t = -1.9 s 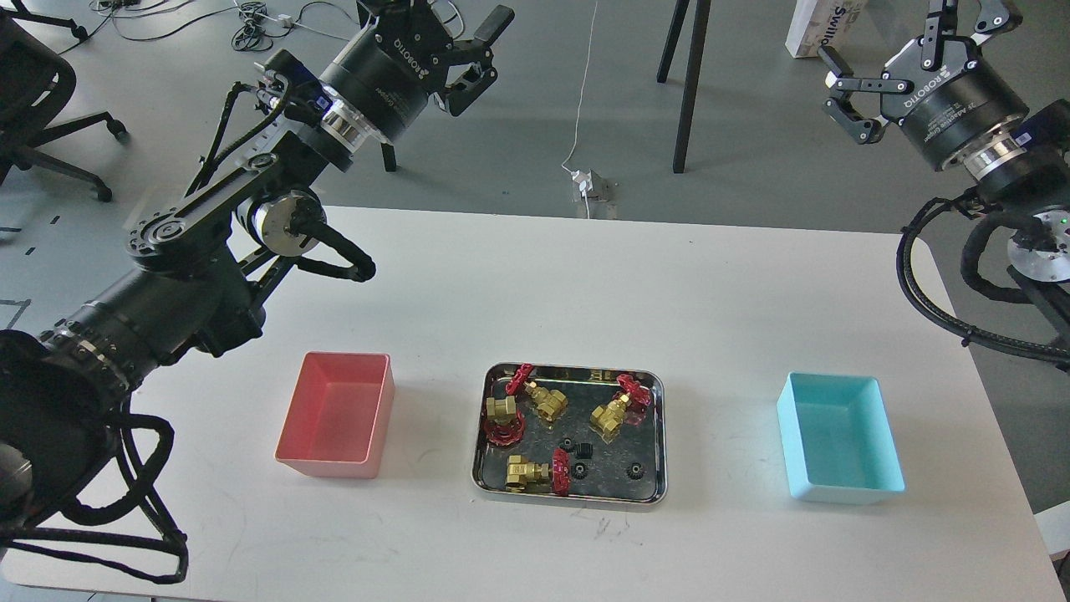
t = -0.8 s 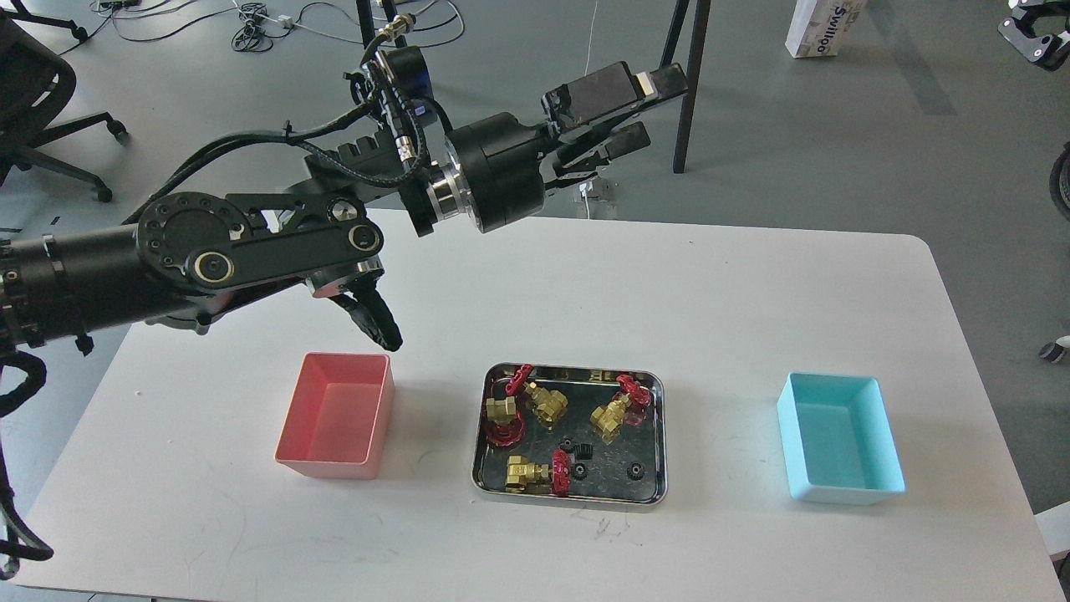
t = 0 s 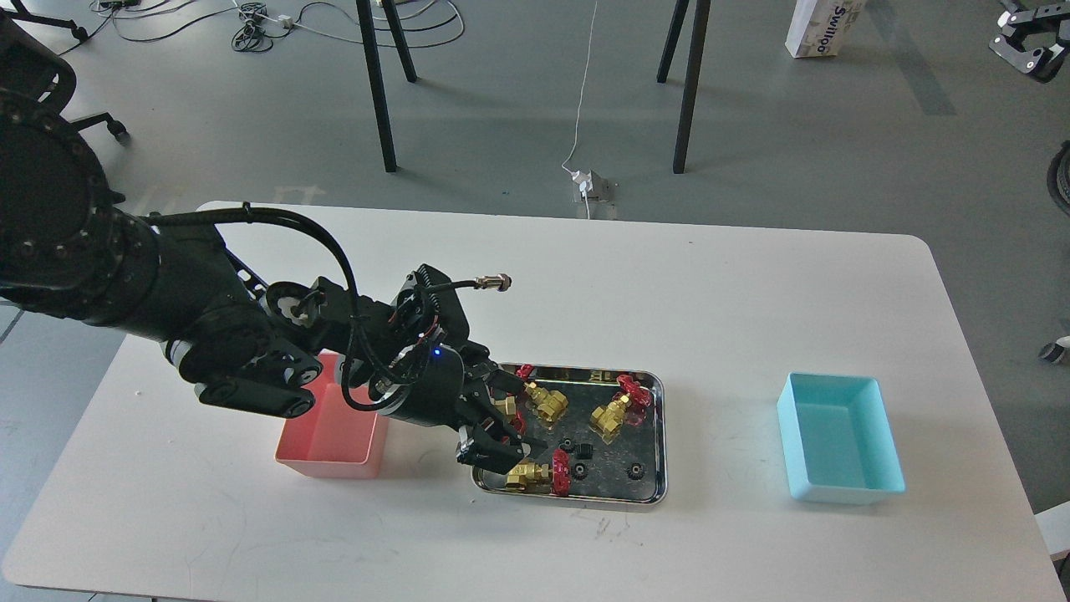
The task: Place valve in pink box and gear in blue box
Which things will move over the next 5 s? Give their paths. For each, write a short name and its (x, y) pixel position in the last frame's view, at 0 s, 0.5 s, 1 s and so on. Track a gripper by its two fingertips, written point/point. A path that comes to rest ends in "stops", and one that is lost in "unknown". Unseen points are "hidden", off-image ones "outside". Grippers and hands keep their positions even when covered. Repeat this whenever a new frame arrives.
brass valve with red handwheel: (503, 421) (503, 421) (503, 421) (505, 421) (504, 409) (490, 370) (366, 358) (344, 383) (334, 402) (335, 415) (331, 430)
robot's left gripper: (528, 443)/(503, 387) (511, 424)/(485, 376) (504, 426)/(483, 389) (500, 418)/(489, 397) (493, 411)/(490, 404) (476, 366)/(472, 360) (355, 353)/(350, 346) (323, 394)/(319, 388) (321, 408)/(315, 400) (326, 415)/(315, 398) (328, 417)/(308, 389)
robot's right gripper: outside outside outside/(948, 14) outside/(946, 31) outside/(946, 41) outside outside outside/(926, 16) outside/(926, 34) outside/(925, 47) outside/(923, 56)

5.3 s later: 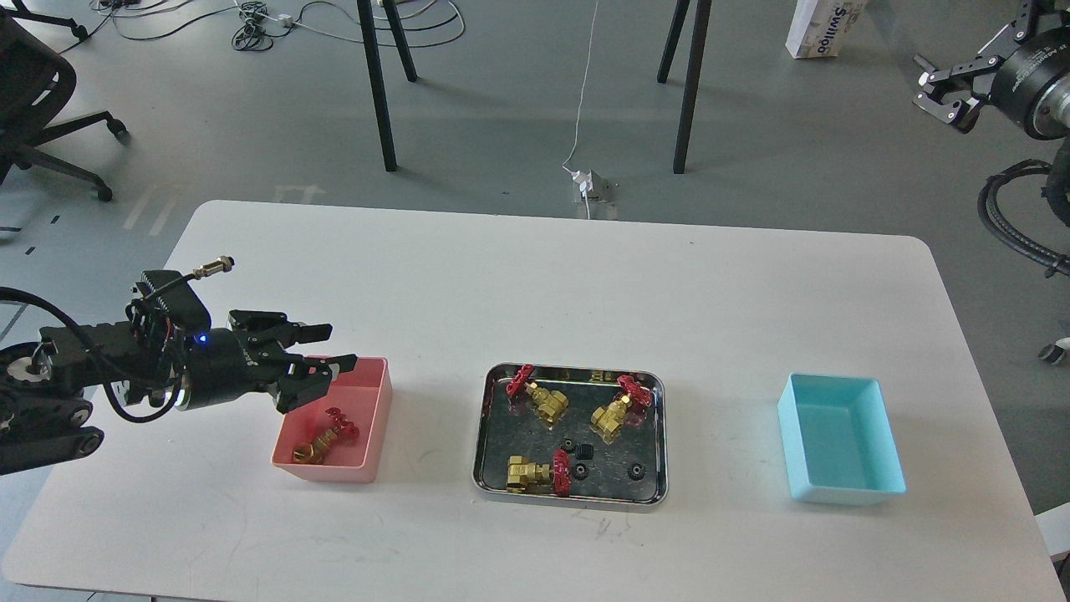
robot's left gripper: (343, 349)/(317, 323) (391, 33)/(395, 82) outside/(480, 27) (426, 23)/(490, 81) (440, 38)/(503, 95) (440, 44)/(503, 101) (440, 50)/(502, 107) (441, 53)/(503, 110) (440, 56)/(503, 113) (439, 61)/(501, 118) (435, 64)/(497, 120)
robot's right gripper: outside/(921, 54) outside/(834, 77) (641, 297)/(701, 290) (604, 433)/(637, 411) (630, 459)/(658, 432) (594, 480)/(619, 453) (604, 472)/(628, 444) (603, 484)/(625, 455) (609, 478)/(630, 451) (613, 480)/(632, 456) (617, 481)/(633, 460)

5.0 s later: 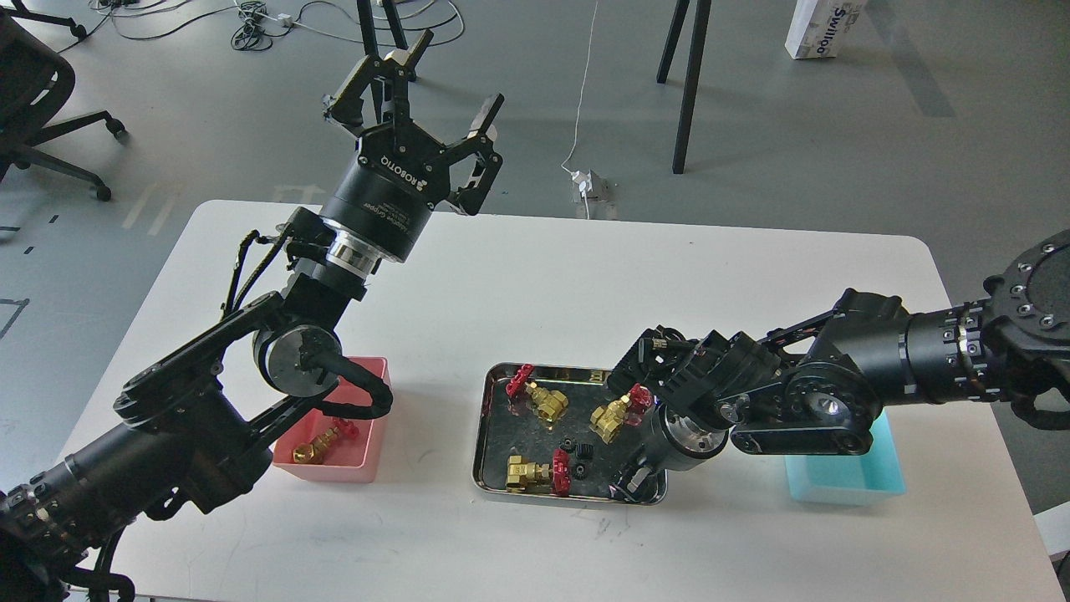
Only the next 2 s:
robot's left gripper: (435, 64)/(497, 120) (438, 66)/(500, 122) (446, 69)/(508, 125) (472, 92)/(530, 147) (503, 109)/(559, 165)
robot's right gripper: (617, 481)/(633, 460) (629, 471)/(635, 462) (607, 416)/(612, 411) (811, 327)/(818, 326) (851, 389)/(877, 390)

